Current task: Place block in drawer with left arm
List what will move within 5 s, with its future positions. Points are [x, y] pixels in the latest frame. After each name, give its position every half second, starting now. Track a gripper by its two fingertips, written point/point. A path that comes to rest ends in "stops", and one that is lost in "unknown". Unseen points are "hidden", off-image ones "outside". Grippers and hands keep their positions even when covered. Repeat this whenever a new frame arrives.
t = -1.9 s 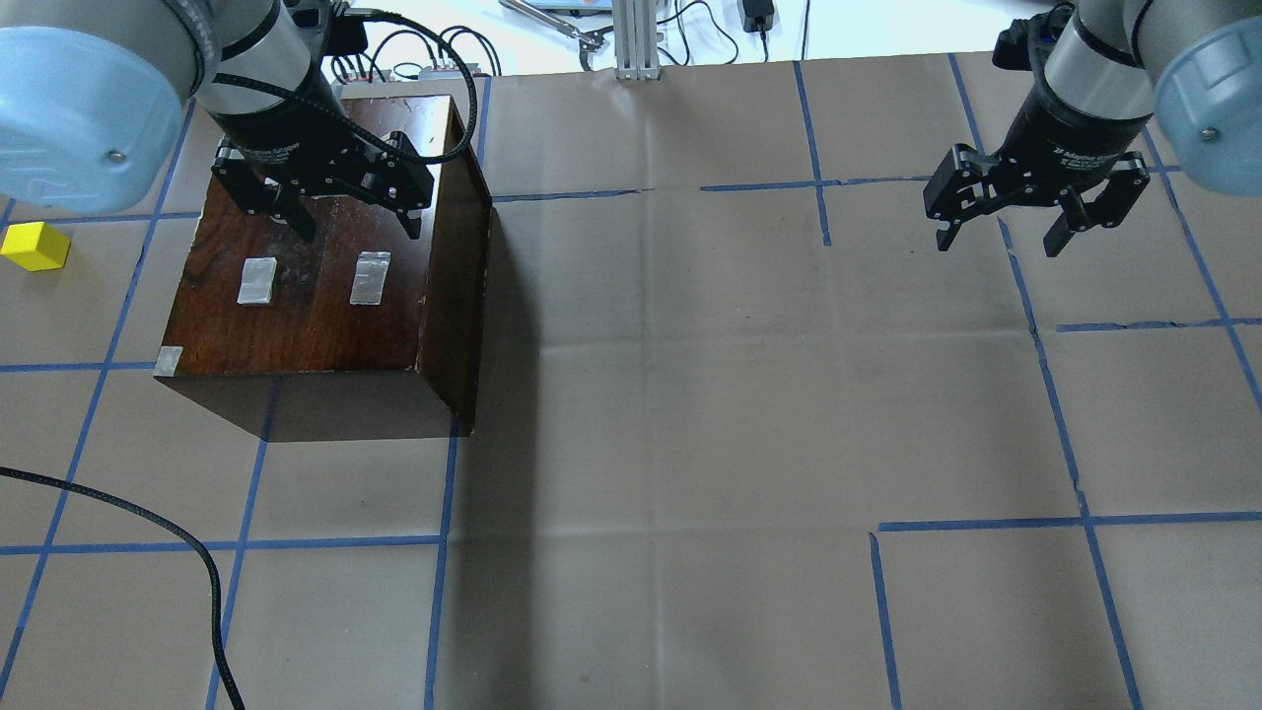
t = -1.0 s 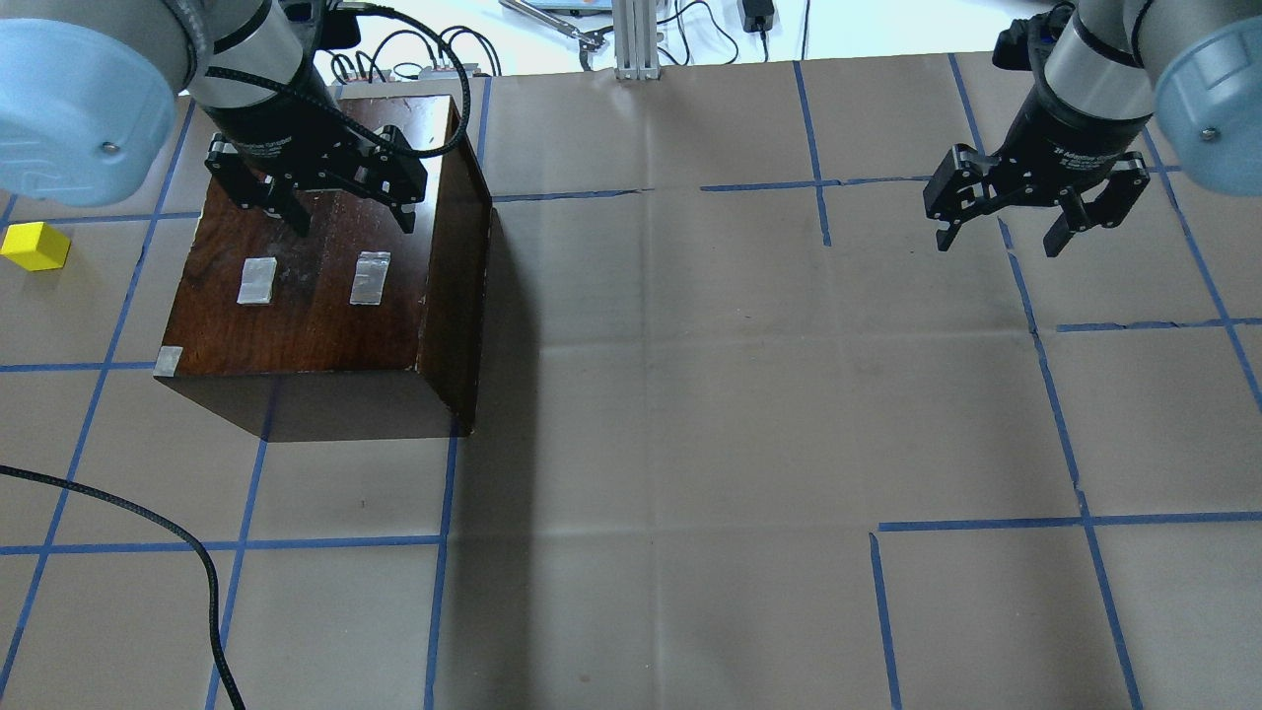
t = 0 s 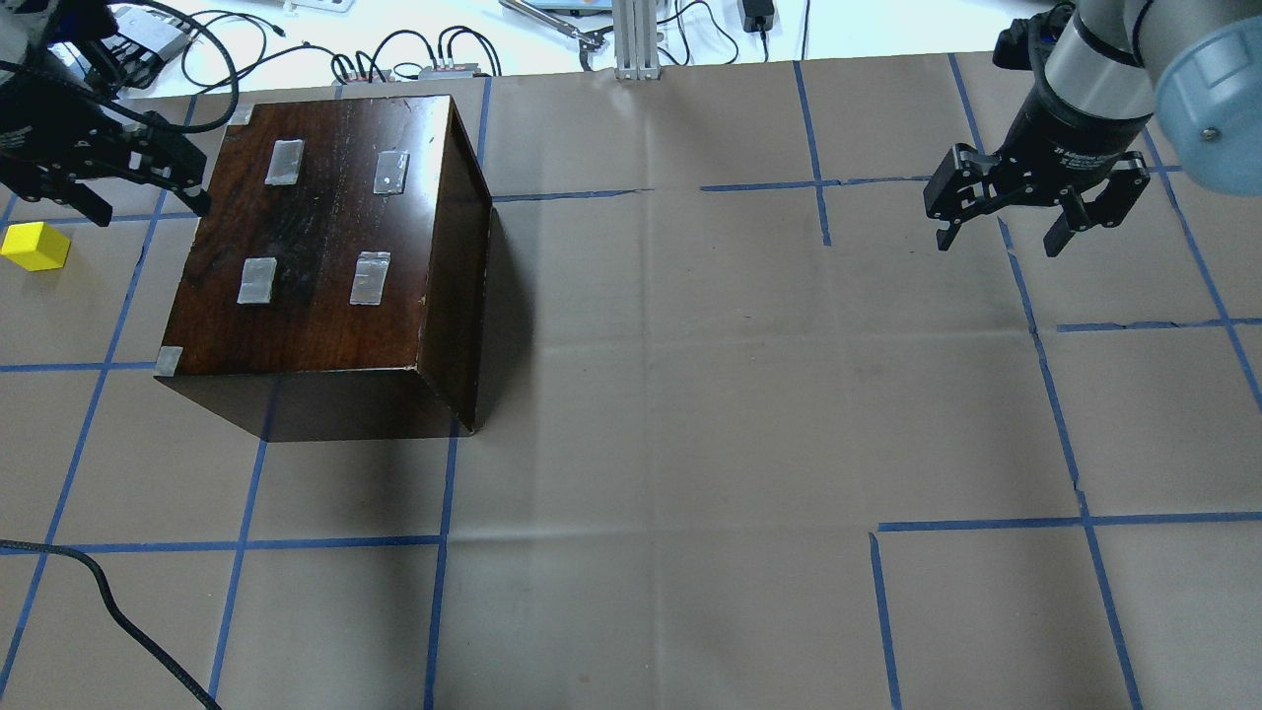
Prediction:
robot's left gripper: [112, 216]/[204, 208] [39, 230]/[115, 217] [59, 241]/[123, 224] [82, 235]/[140, 217] [119, 244]/[171, 226] [139, 256]/[189, 241] [152, 264]/[199, 251] [161, 269]/[207, 256] [158, 267]/[205, 255] [148, 267]/[195, 256] [126, 272]/[177, 264]

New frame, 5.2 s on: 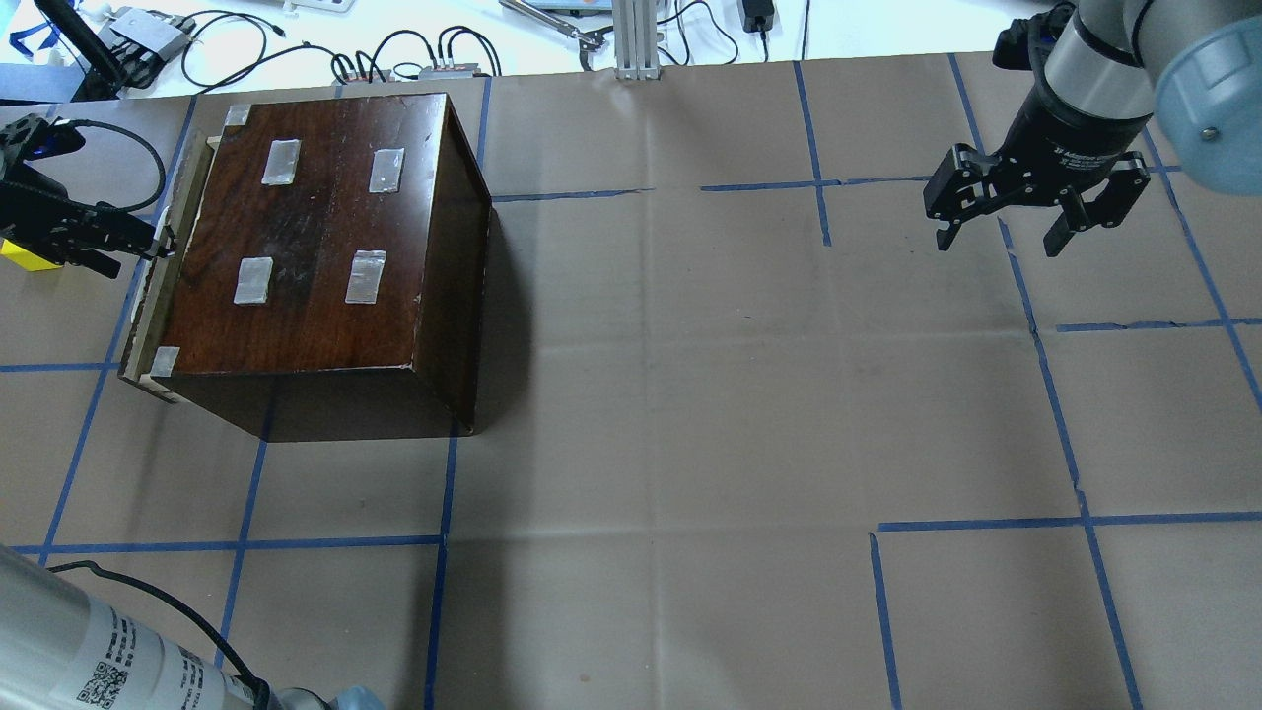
wooden drawer: [248, 260] [232, 263] [218, 265] [205, 267] [193, 269] [182, 270] [175, 271] stops
robot's left gripper: [118, 273]/[169, 266] [96, 278]/[150, 271] [79, 276]/[135, 272] [65, 274]/[124, 272] [49, 274]/[109, 272] [33, 276]/[96, 276] [8, 275]/[72, 276] outside/[39, 253] outside/[12, 223] outside/[1, 197] outside

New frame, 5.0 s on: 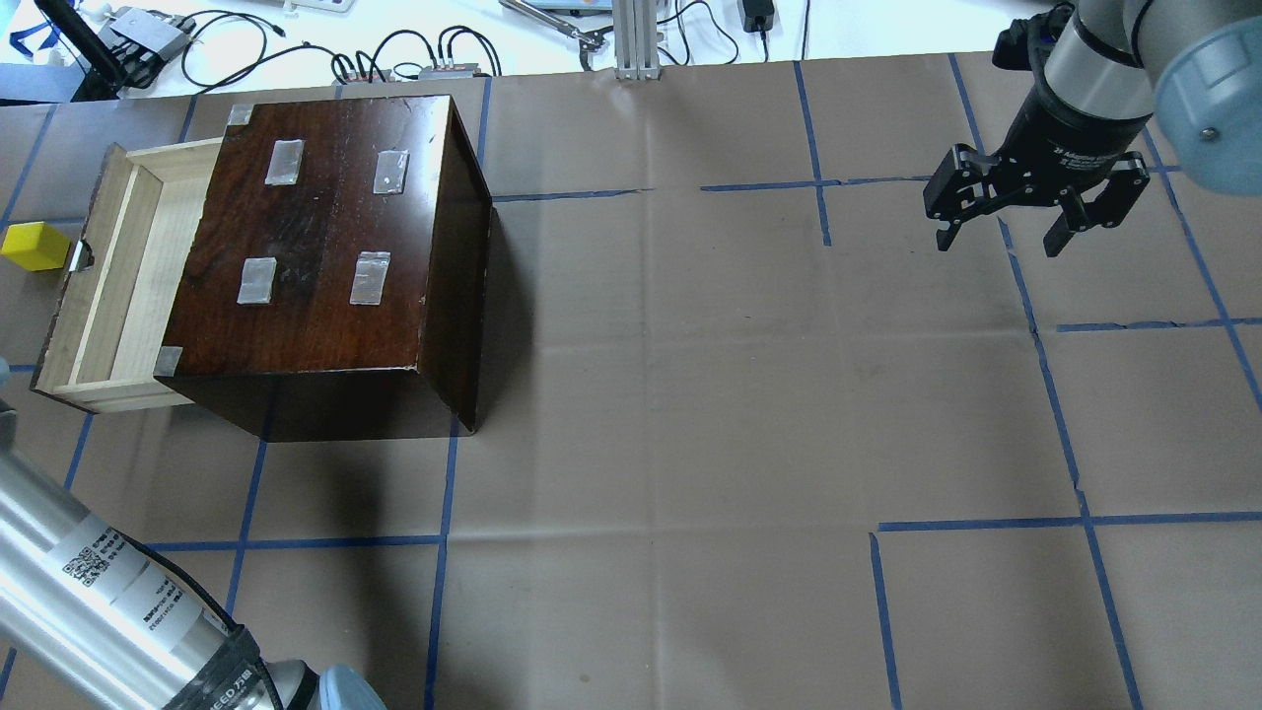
yellow block: [35, 245] [35, 245] [35, 245] [35, 245] [34, 245] [4, 227] [1, 235] hidden [10, 245] [67, 225] [127, 219]
robot's left gripper: outside outside/[4, 198] outside/[33, 220] [10, 244]/[57, 240] [24, 247]/[56, 244] outside/[17, 223] outside/[2, 236] outside outside [52, 213]/[96, 209] [120, 220]/[162, 214]

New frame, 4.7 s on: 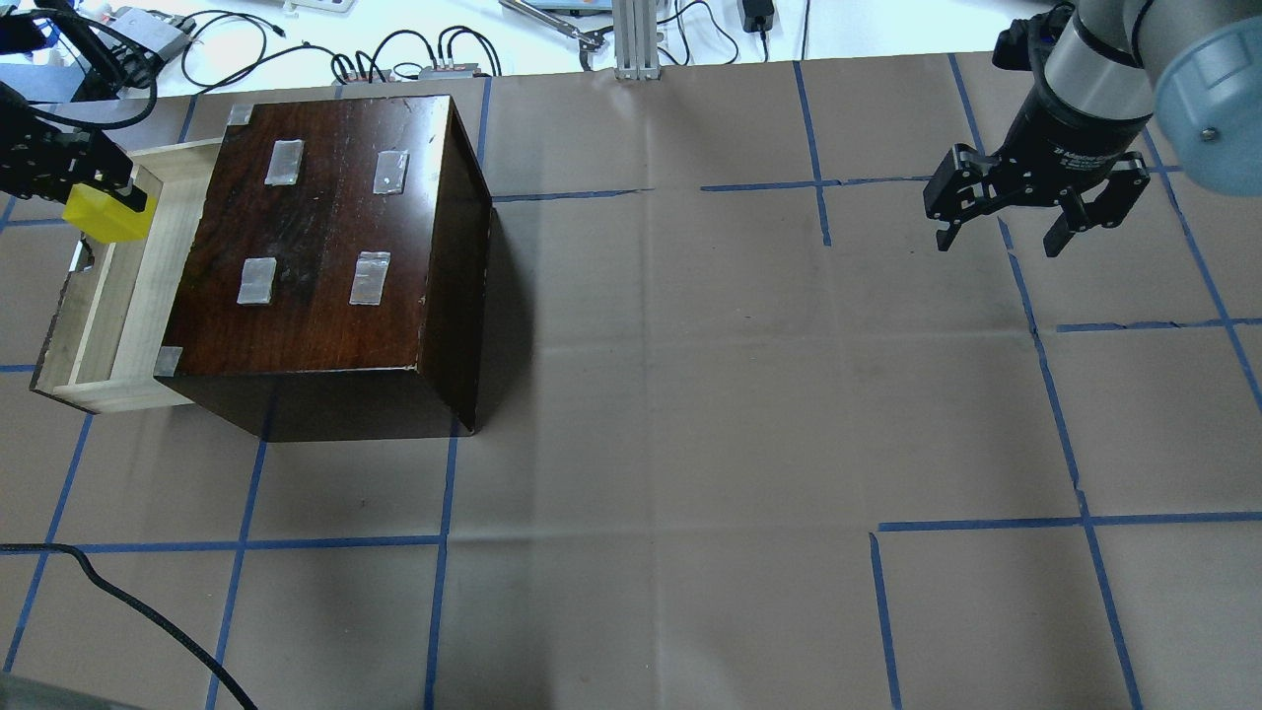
yellow block: [108, 211] [144, 227] [160, 240] [172, 250] stops
robot's left gripper: [93, 209]/[136, 204] [133, 228]/[174, 222] [150, 238]/[190, 233] [137, 236]/[192, 228] [88, 217]/[162, 209] [68, 208]/[150, 194] [119, 184]/[209, 164] [233, 210]/[327, 189] [312, 253]/[406, 238] [316, 258]/[411, 249] [309, 257]/[405, 253]

